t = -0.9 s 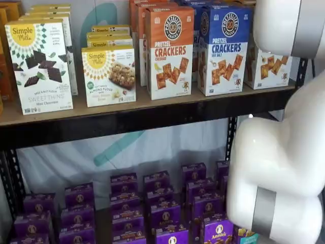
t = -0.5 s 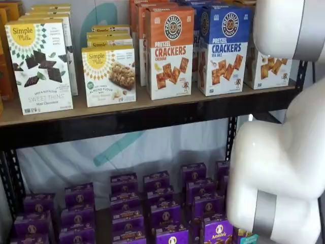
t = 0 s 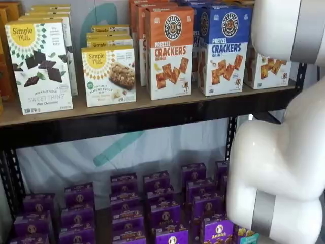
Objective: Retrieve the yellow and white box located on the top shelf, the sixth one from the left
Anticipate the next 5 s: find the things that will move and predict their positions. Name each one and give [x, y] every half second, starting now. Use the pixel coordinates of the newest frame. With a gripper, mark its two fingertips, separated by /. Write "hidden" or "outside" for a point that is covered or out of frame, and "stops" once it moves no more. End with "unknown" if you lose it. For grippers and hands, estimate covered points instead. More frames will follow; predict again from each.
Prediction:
yellow and white pretzel cracker box: [271, 45] [271, 45] [271, 45] [271, 45] [272, 45] [273, 45] [274, 45] [274, 45] [274, 45] [280, 47] [286, 48]
robot gripper: [261, 35]/[299, 34] [259, 31]/[298, 30] [261, 32]/[300, 30] [263, 28]/[301, 27] [262, 27]/[300, 26] [262, 27]/[300, 26] [262, 26]/[300, 25] [262, 26]/[300, 25] [263, 26]/[300, 25] [267, 27]/[305, 26] [271, 28]/[310, 27]

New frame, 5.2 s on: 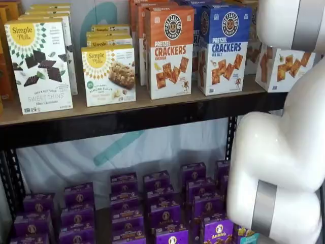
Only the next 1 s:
yellow and white pretzel cracker box: [288, 49] [281, 63] [274, 78]
robot gripper: [273, 28]/[312, 27] [272, 42]/[310, 41] [271, 56]/[308, 55]

